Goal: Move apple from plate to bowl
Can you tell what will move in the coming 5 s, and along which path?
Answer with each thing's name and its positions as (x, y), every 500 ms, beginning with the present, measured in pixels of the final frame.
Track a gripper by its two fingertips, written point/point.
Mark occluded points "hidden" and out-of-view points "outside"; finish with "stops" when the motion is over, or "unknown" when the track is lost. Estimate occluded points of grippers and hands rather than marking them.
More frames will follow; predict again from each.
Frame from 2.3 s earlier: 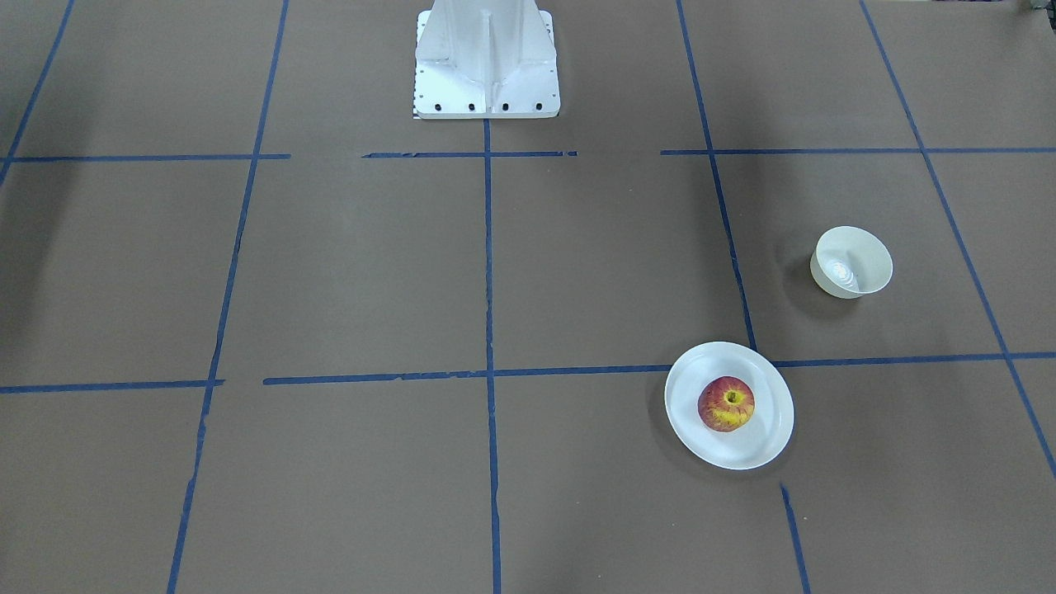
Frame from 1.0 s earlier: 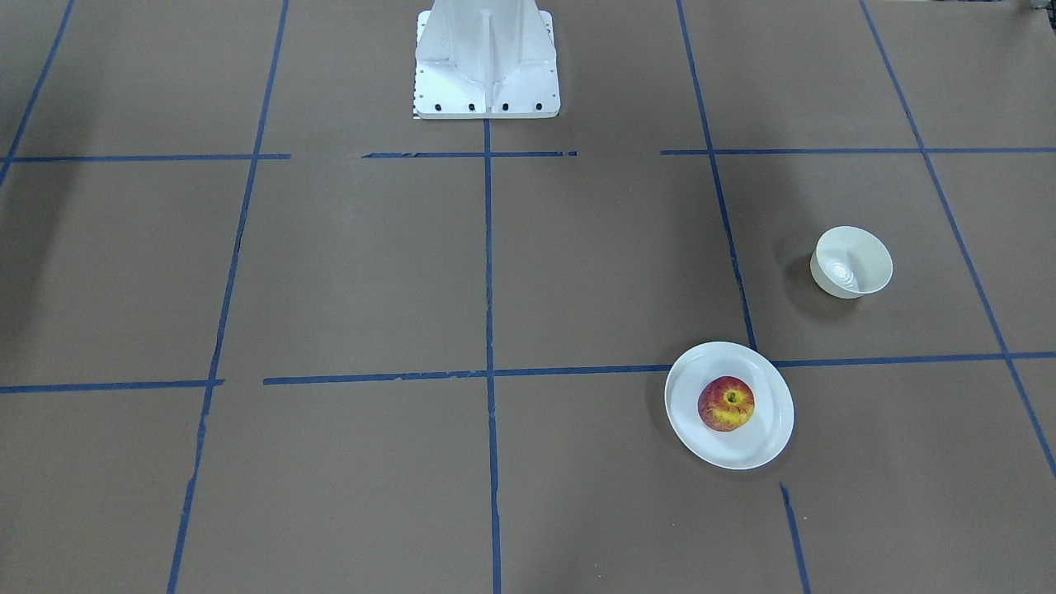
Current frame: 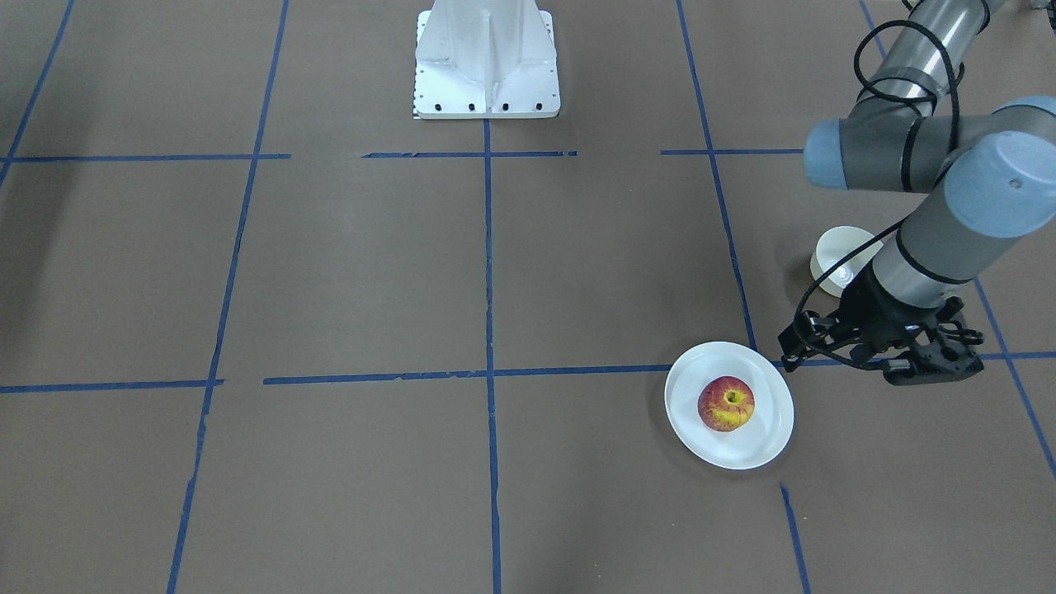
red-yellow apple: (726, 404) (726, 404) (726, 404) (726, 404) (729, 404) (753, 394) (813, 360) (843, 323) (872, 287) (894, 258) (882, 260)
robot's left gripper: (850, 362)/(787, 366) (789, 386)/(728, 390) (772, 403)/(714, 409) (761, 402)/(705, 409) (753, 401)/(699, 407) (756, 402)/(714, 407) (840, 346)/(797, 346) (931, 254)/(888, 252) (929, 256)/(890, 258) (897, 259)/(859, 262) (874, 262)/(837, 264)

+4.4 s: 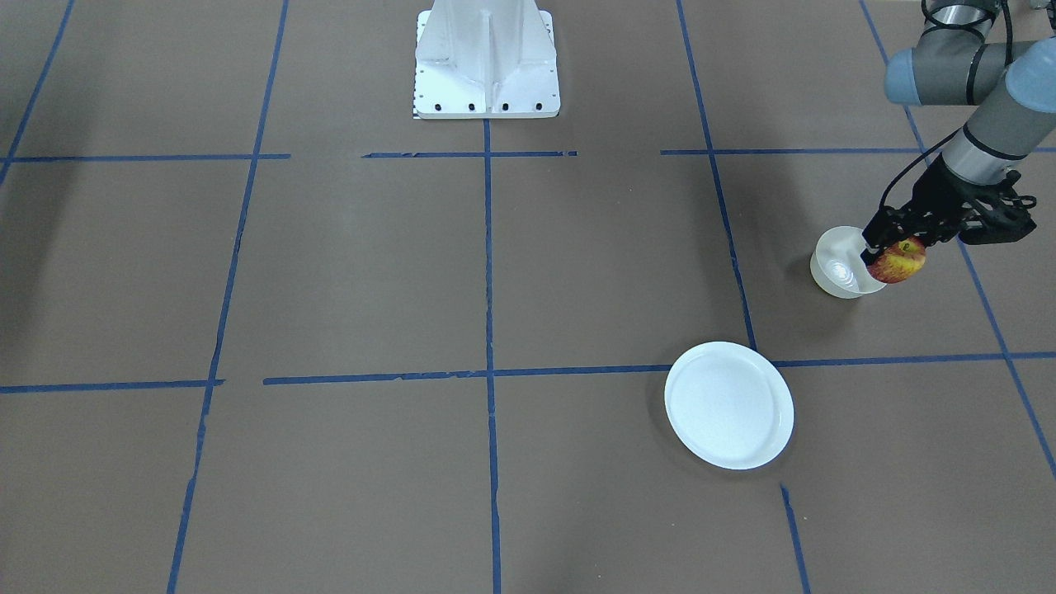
red-yellow apple: (896, 257) (884, 259) (872, 261) (862, 262) (857, 262) stops
robot's left gripper: (903, 260)/(866, 262) (877, 262)/(840, 264) (874, 263)/(837, 266) (871, 263)/(833, 266) (873, 258)/(825, 259) (925, 255)/(873, 254) outside/(1024, 228) outside outside outside outside

